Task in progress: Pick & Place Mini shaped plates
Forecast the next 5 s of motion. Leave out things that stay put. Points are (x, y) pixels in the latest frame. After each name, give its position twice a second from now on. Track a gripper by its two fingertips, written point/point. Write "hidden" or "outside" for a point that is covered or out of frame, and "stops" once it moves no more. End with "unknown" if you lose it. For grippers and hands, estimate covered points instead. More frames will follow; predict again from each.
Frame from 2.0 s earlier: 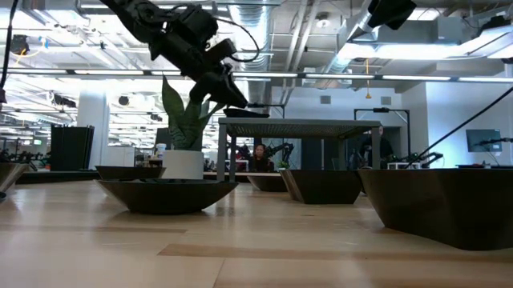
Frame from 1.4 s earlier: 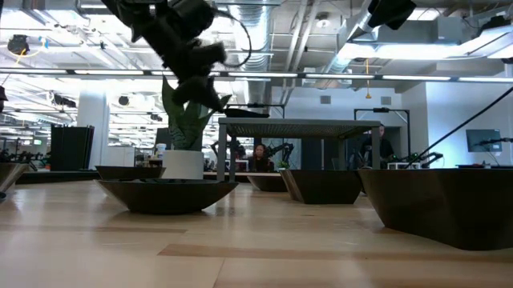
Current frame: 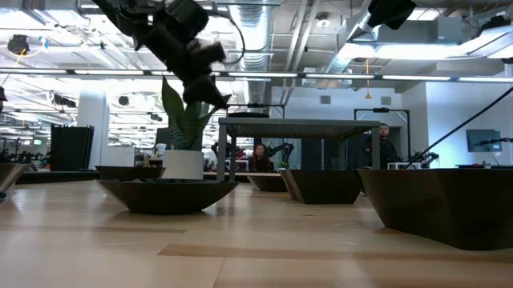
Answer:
black square mini dish: (321, 186) (321, 186) (321, 186) (321, 186) (321, 186) (316, 185) (317, 155) (313, 95) (304, 79) (297, 113) (296, 114)
robot's left gripper: (227, 108)/(227, 108) (219, 62)/(218, 63) (194, 78)/(193, 79) (196, 82)/(195, 83) (199, 79)/(197, 79) (200, 76)/(199, 77) (201, 76)/(199, 76) (201, 75)/(200, 75) stops
robot's right gripper: (379, 10)/(370, 24) (348, 27)/(342, 39) (337, 125)/(335, 124) (347, 123)/(338, 129) (338, 170)/(328, 170) (347, 198)/(340, 195) (350, 171)/(350, 171) (338, 86)/(338, 86) (313, 89)/(313, 89) (306, 124)/(306, 124) (301, 114)/(300, 114)

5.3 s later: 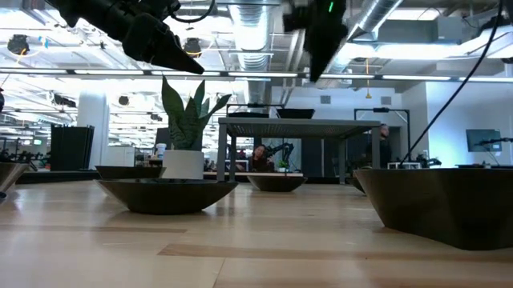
robot's left gripper: (203, 72)/(202, 72) (203, 71)/(203, 71) (204, 70)/(203, 70) (206, 66)/(206, 65) (208, 62)/(208, 62) (209, 61)/(208, 61) (210, 59)/(209, 59) (210, 58)/(210, 58) (211, 57)/(210, 56) (212, 54)/(212, 53) (212, 53)/(212, 52)
robot's right gripper: (312, 82)/(312, 83) (396, 39)/(395, 43) outside outside outside outside outside outside outside (330, 72)/(330, 71) (298, 86)/(298, 86)

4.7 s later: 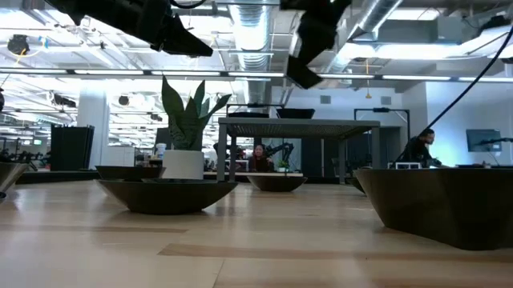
black square mini dish: (303, 74) (301, 89) (299, 104) (298, 114) stops
black square mini dish: (131, 178) (131, 178) (131, 178) (131, 178) (131, 178) (131, 178) (130, 178) (201, 112) (272, 47) (296, 82) (295, 97)
robot's left gripper: (212, 53)/(212, 53) (212, 53)/(212, 52) (212, 53)/(212, 52) (216, 15)/(213, 9) (201, 106)/(198, 99) (148, 154)/(146, 151) (129, 176)/(127, 175) (191, 117)/(191, 116) (265, 12)/(265, 12) (299, 72)/(299, 72) (294, 91)/(294, 91)
robot's right gripper: (296, 70)/(296, 70) (295, 93)/(295, 93) (293, 102)/(294, 101) (309, 30)/(308, 31) (325, 74)/(323, 76) (328, 70)/(326, 72) (332, 76)/(330, 78) (332, 76)/(330, 78) (337, 82)/(335, 84) (352, 91)/(350, 93) (352, 100)/(349, 102)

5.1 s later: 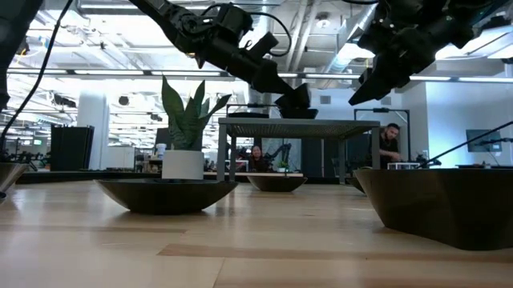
black square mini dish: (294, 98) (296, 113) stops
black square mini dish: (2, 178) (2, 178) (2, 178) (2, 178) (2, 178) (3, 178) (58, 137) (183, 66) (275, 51) (281, 73) (287, 95)
robot's left gripper: (293, 91)/(294, 91) (295, 90)/(297, 91) (277, 51)/(278, 45) (149, 72)/(146, 60) outside outside outside (203, 50)/(203, 50) (285, 63)/(285, 63) (289, 92)/(289, 92) (289, 94)/(289, 95)

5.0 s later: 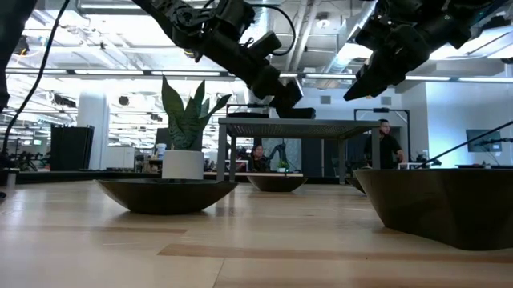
black square mini dish: (287, 95) (289, 102) (292, 109) stops
black square mini dish: (453, 206) (453, 206) (453, 206) (453, 206) (453, 206) (460, 205) (467, 204) (437, 189) (364, 123) (308, 72) (302, 99)
robot's left gripper: (289, 94)/(289, 95) (291, 86)/(293, 87) (273, 48)/(274, 47) (204, 10)/(203, 5) (202, 37)/(200, 33) (211, 43)/(209, 39) (212, 41)/(211, 37) stops
robot's right gripper: (347, 95)/(344, 98) (348, 97)/(346, 99) (351, 93)/(348, 97) (318, 80)/(316, 85) (347, 49)/(333, 65) outside/(455, 142) outside outside (398, 86)/(397, 86) (304, 65)/(304, 65) (304, 107)/(305, 107)

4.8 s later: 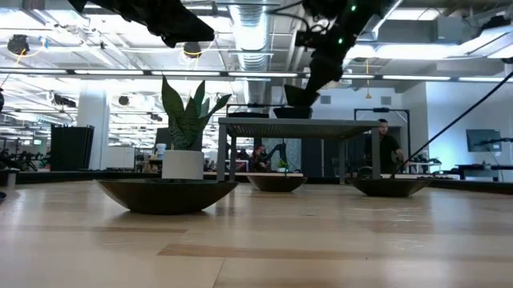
black square mini dish: (301, 96) (302, 103) (302, 111) stops
shallow black round plate: (389, 187) (389, 187) (389, 187) (389, 187) (389, 187) (388, 187) (386, 185) (375, 165) (359, 136) (345, 113) (345, 118)
robot's right gripper: (304, 96)/(304, 96) (303, 104)/(303, 103) (301, 103)/(300, 101) (328, 45)/(327, 44) (392, 101)/(391, 103) (402, 182)/(400, 180) (399, 196)/(398, 194) (365, 111)/(365, 111) (347, 86)/(347, 86) (347, 115)/(347, 115) (339, 119)/(339, 118)

